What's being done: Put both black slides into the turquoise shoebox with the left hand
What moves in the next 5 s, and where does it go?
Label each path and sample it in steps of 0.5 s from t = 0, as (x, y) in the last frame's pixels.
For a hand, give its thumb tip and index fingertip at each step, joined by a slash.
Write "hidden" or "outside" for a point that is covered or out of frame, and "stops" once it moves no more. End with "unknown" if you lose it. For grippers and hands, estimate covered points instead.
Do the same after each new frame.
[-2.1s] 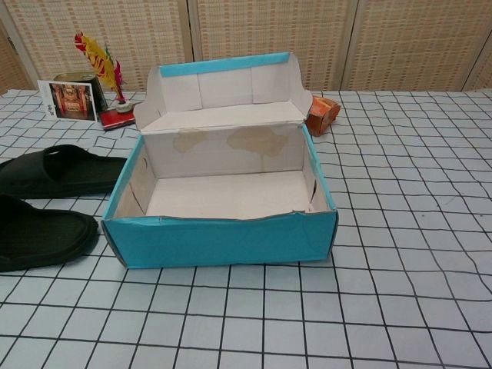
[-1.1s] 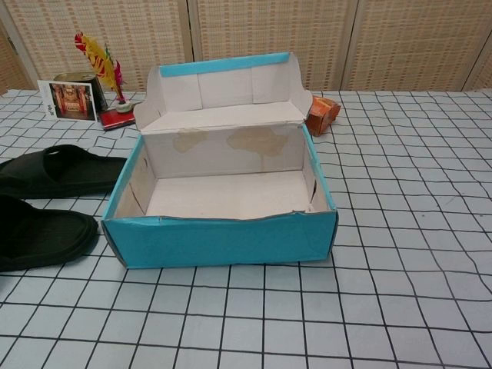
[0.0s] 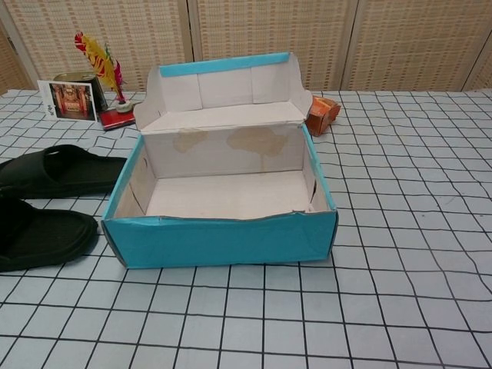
black slide: (17, 232) (12, 233) (11, 230) (10, 207) (24, 145) (132, 120) (235, 140) (232, 158) (224, 170) (214, 172) (209, 186)
turquoise shoebox: (221, 172) (221, 172) (221, 172) (221, 172) (221, 172) (221, 172) (221, 172) (222, 172) (221, 170) (209, 165) (203, 166)
left robot hand: (0, 250)/(17, 195) outside (0, 250)/(14, 200) outside outside (96, 137)/(135, 96) (210, 160)/(236, 115) (208, 177)/(237, 139) (194, 193)/(228, 153) (187, 194)/(219, 156) (185, 202)/(218, 171)

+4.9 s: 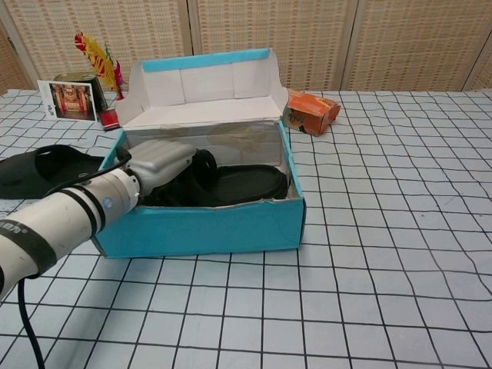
black slide: (205, 184) (224, 192) (228, 192) stops
black slide: (48, 174) (48, 174) (48, 174) (48, 174) (48, 174) (48, 173) (47, 172) (46, 170) (29, 137) (45, 100) (115, 89)
turquoise shoebox: (200, 165) (216, 172) (221, 173) stops
left robot hand: (182, 201)/(214, 175) (198, 206)/(235, 157) (229, 183)/(256, 123) (177, 152)/(201, 92) (79, 162)/(107, 112) (45, 189)/(78, 142) (35, 191)/(66, 147) (31, 189)/(61, 154) (12, 152)/(33, 123) (40, 107)/(46, 83) (96, 97)/(108, 69)

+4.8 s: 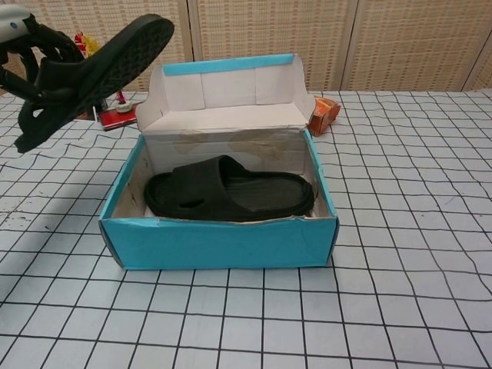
black slide: (228, 192) (228, 192) (228, 192) (228, 192) (228, 192) (209, 188) (196, 186) (195, 191) (201, 197) stops
black slide: (92, 83) (149, 98) (183, 132) (214, 158) (216, 193) (204, 214) (196, 221) (201, 218) (207, 220) (206, 224) (204, 224)
turquoise shoebox: (221, 174) (221, 174) (221, 174) (221, 174) (221, 176) (204, 180) (192, 182) (194, 186) (201, 192) stops
left robot hand: (75, 92)/(83, 63) (128, 105)/(145, 77) (158, 137)/(181, 106) (194, 159)/(215, 130) (204, 192)/(227, 166) (202, 221)/(222, 195) (202, 233)/(222, 209) (206, 225)/(239, 190) (208, 205)/(253, 158) (206, 203)/(250, 160) (203, 207)/(244, 168)

